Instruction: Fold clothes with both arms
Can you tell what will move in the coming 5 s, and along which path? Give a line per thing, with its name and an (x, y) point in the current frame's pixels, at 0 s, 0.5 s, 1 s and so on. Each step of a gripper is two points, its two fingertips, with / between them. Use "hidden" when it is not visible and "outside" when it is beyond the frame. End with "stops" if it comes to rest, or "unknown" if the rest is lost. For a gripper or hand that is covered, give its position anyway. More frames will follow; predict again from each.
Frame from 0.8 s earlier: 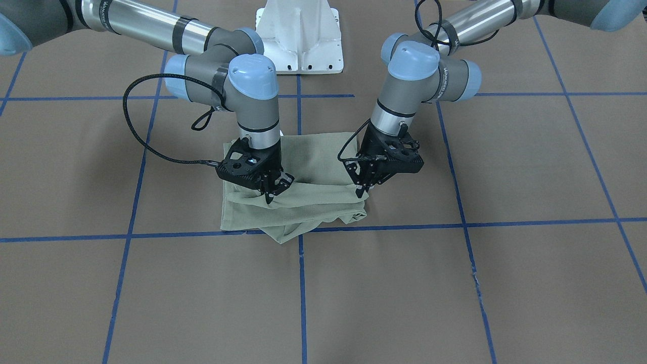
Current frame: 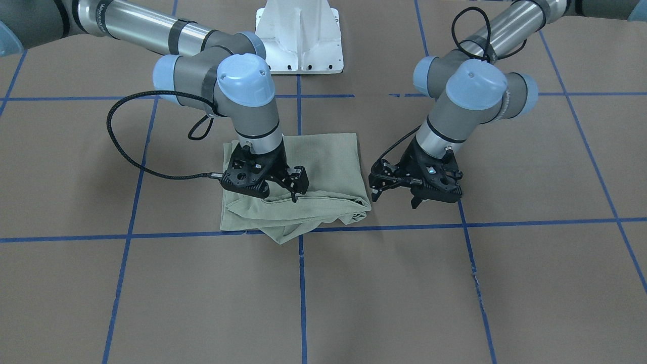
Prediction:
robot's left gripper: (409, 206)/(373, 200) (420, 207)/(383, 200) (420, 206)/(383, 198) (418, 203)/(381, 196) (393, 193)/(358, 188) (377, 187)/(343, 184) (386, 202)/(352, 203) (410, 224)/(374, 225) (459, 231)/(417, 227) (623, 216)/(565, 205) outside
robot's right gripper: (294, 200)/(258, 191) (311, 171)/(276, 169) (288, 201)/(252, 199) (230, 260)/(188, 255) (203, 281)/(156, 281) (205, 281)/(158, 281) (206, 281)/(159, 281) (206, 279)/(159, 279) (167, 272)/(117, 279) outside outside

